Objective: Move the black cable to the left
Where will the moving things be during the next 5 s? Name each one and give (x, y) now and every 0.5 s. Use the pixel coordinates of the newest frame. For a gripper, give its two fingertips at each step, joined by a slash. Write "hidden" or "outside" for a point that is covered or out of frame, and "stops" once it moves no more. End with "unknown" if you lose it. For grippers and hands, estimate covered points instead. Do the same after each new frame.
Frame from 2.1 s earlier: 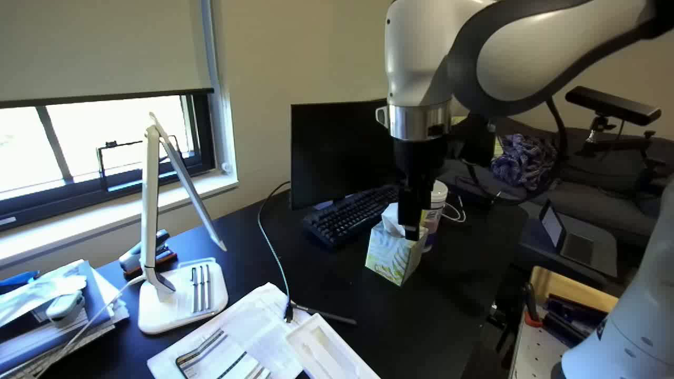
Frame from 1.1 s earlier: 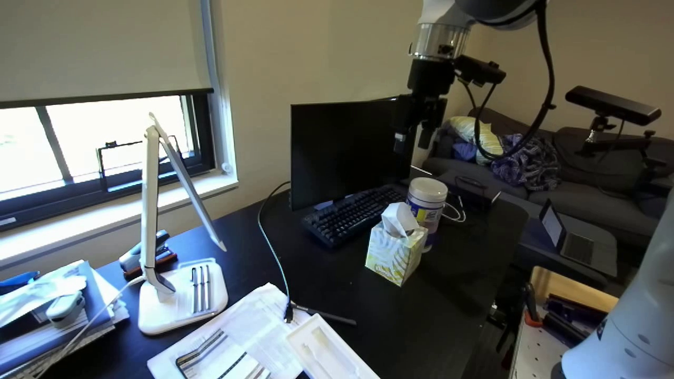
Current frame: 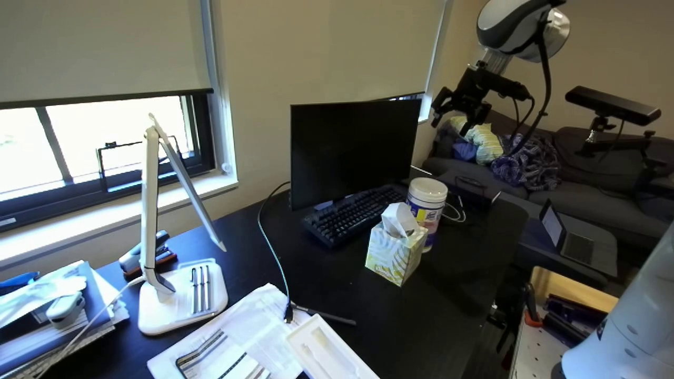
black cable: (459, 206) (459, 206) (459, 206) (459, 206) (459, 206) (459, 206) (459, 206) (458, 205) (458, 203) (460, 192) (467, 173)
black robot gripper: (434, 126)/(461, 135) (432, 126)/(460, 137) (445, 142)/(476, 152) (453, 166)/(484, 175) (444, 180)/(473, 188) (438, 186)/(466, 194) (436, 190)/(459, 197) (440, 191)/(452, 195) (442, 188)/(446, 191) (449, 164)/(453, 166) (462, 130)/(467, 132)

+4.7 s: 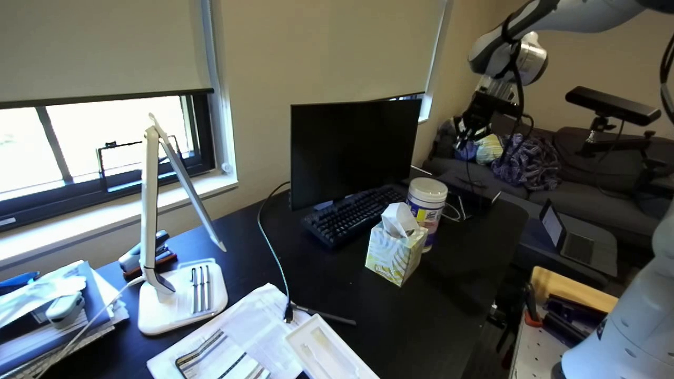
black cable: (462, 183) (470, 164) (473, 169) (481, 204) (487, 238) (484, 255) (483, 256) (433, 276) (402, 292) (387, 295) (369, 299)
black robot gripper: (457, 146)/(461, 148) (467, 115)/(471, 117) (464, 122)/(469, 124) (472, 166)/(477, 166) (488, 192)/(493, 190) (481, 206)/(486, 204) (480, 206)/(485, 204) (417, 241)/(422, 238) (375, 259)/(381, 256) (350, 253)/(355, 250) (321, 256)/(325, 254)

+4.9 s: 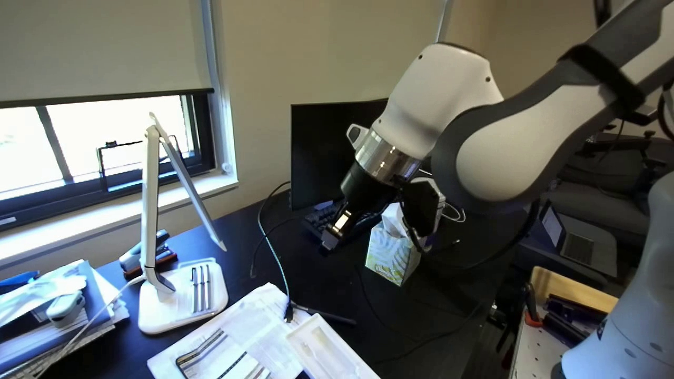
black cable: (371, 295) (366, 310) (368, 324) (373, 333) (378, 340) stops
black robot gripper: (324, 249)/(329, 247) (311, 274)/(315, 272) (308, 307)/(312, 305) (288, 316)/(298, 304) (267, 310)/(284, 290) (287, 245)/(311, 236) (319, 212)/(353, 211) (342, 230)/(372, 226) (369, 238)/(394, 229) (391, 223)/(411, 215) (397, 219)/(415, 211)

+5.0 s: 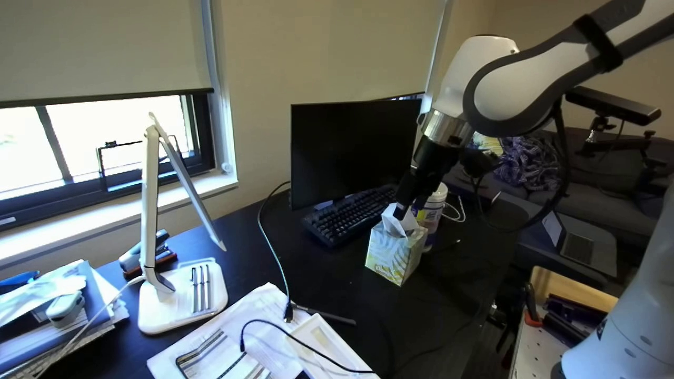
black robot gripper: (397, 219)/(415, 211) (415, 224)/(431, 215) (439, 233)/(451, 224) (451, 259)/(462, 245) (455, 271)/(462, 257) (455, 268)/(458, 264) (450, 262)/(454, 260) (439, 270)/(443, 268) (431, 268)/(435, 266) (424, 261)/(430, 259) (420, 273)/(426, 271)

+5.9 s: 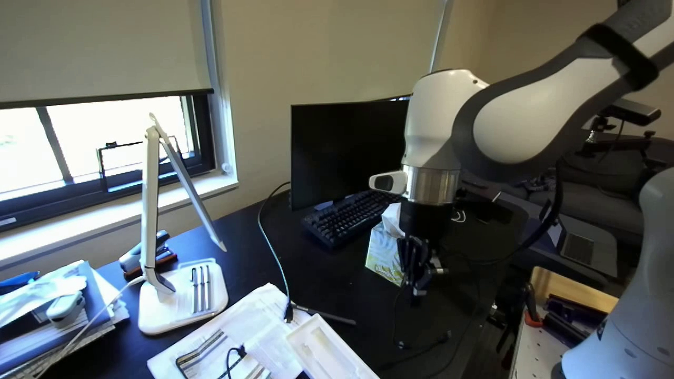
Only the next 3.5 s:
black cable: (388, 343) (361, 345) (335, 347) (313, 352) (301, 353) stops
black robot gripper: (413, 297)/(418, 295) (372, 301)/(378, 298) (332, 304)/(337, 301) (311, 320)/(315, 316) (292, 323)/(296, 320) (280, 320)/(286, 313) (266, 318)/(277, 302) (276, 311)/(286, 293)

